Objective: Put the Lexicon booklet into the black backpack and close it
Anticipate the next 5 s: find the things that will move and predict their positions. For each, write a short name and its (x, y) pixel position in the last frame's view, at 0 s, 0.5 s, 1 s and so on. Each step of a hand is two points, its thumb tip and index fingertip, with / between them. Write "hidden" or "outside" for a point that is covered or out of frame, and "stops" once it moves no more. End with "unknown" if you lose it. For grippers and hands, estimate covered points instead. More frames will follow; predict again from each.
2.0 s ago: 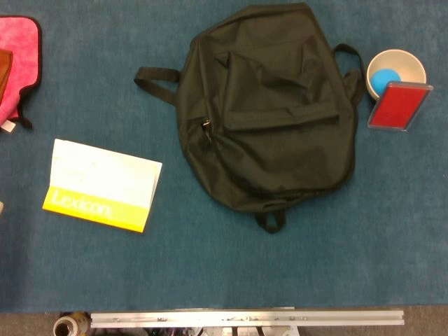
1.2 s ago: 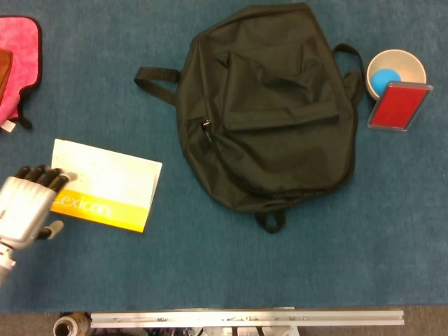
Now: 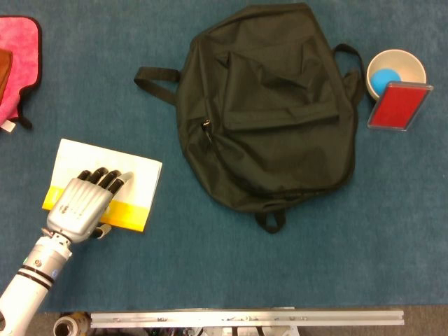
white and yellow Lexicon booklet: (104, 185) (105, 183) (107, 181) (106, 159) (96, 148) (87, 141) (97, 129) (108, 122) (107, 136) (104, 141) (101, 141)
left robot hand: (109, 226)/(131, 174) (111, 224)/(130, 173) (119, 220)/(137, 170) (125, 189)/(130, 158) (112, 173)/(116, 156) (102, 161)/(106, 147) (105, 150)/(107, 138) (106, 148)/(105, 139) (104, 166)/(103, 155) (101, 171)/(99, 160) (98, 171)/(97, 160)
right robot hand: outside outside outside outside outside outside outside outside (358, 192)/(337, 129) (318, 197)/(291, 141) (298, 190)/(270, 138)

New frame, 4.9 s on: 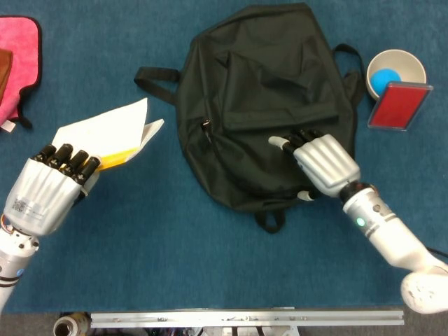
white and yellow Lexicon booklet: (102, 141) (100, 140) (107, 141) (136, 146) (165, 150) (186, 148) (189, 142) (181, 138) (186, 138) (199, 142) (208, 144)
black backpack: (266, 110) (266, 110) (270, 123) (268, 123) (266, 122) (256, 113) (242, 104) (243, 106) (242, 107) (241, 106) (241, 103)
left robot hand: (99, 171)/(97, 160) (97, 170)/(96, 159) (102, 171)/(100, 160) (130, 177)/(134, 169) (159, 184)/(167, 178) (184, 186)/(193, 178) (190, 176)/(199, 170) (181, 170)/(190, 164) (185, 172)/(194, 165) (201, 177)/(210, 170) (214, 177)/(223, 170)
right robot hand: (298, 195)/(270, 140) (295, 173)/(270, 129) (279, 154)/(271, 142) (264, 114)/(255, 101) (251, 83)/(239, 72) (243, 63)/(228, 47) (225, 67)/(205, 49) (231, 74)/(212, 58) (230, 72)/(211, 56) (226, 70)/(205, 51) (225, 71)/(202, 51)

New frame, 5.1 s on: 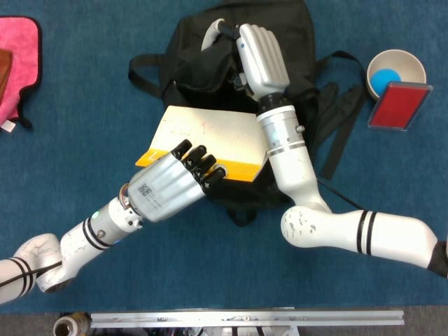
white and yellow Lexicon booklet: (209, 144) (214, 148) (228, 159) (232, 150) (243, 149) (244, 141) (241, 133) (240, 128) (238, 122) (233, 115) (234, 113)
left robot hand: (216, 176)/(225, 170) (229, 182)/(237, 176) (244, 191)/(253, 186) (252, 182)/(260, 176) (264, 181)/(272, 174) (266, 171)/(274, 164) (264, 159)/(272, 152) (264, 152)/(271, 145) (262, 145)/(270, 137) (260, 138)/(267, 130) (264, 136)/(271, 128)
right robot hand: (225, 71)/(202, 50) (227, 71)/(203, 50) (222, 77)/(197, 57) (219, 80)/(194, 61) stops

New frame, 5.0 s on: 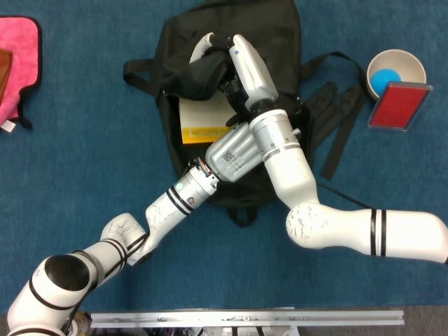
white and yellow Lexicon booklet: (234, 113) (232, 111) (231, 114) (229, 117) (228, 119) (228, 122) stops
left robot hand: (264, 136)/(271, 128) (264, 138)/(271, 123) (266, 147)/(268, 118) (246, 156)/(250, 122) (193, 153)/(207, 112) (129, 153)/(147, 91) (108, 144)/(117, 78) (99, 140)/(104, 73) (91, 138)/(92, 70) (72, 141)/(68, 71) (50, 152)/(41, 85)
right robot hand: (219, 81)/(191, 63) (222, 77)/(194, 60) (225, 75)/(198, 57) (230, 76)/(203, 58) (236, 82)/(210, 64) (236, 100)/(211, 72) (213, 131)/(197, 57) (214, 151)/(199, 70) (245, 136)/(233, 56) (336, 99)/(332, 46) (440, 102)/(441, 65)

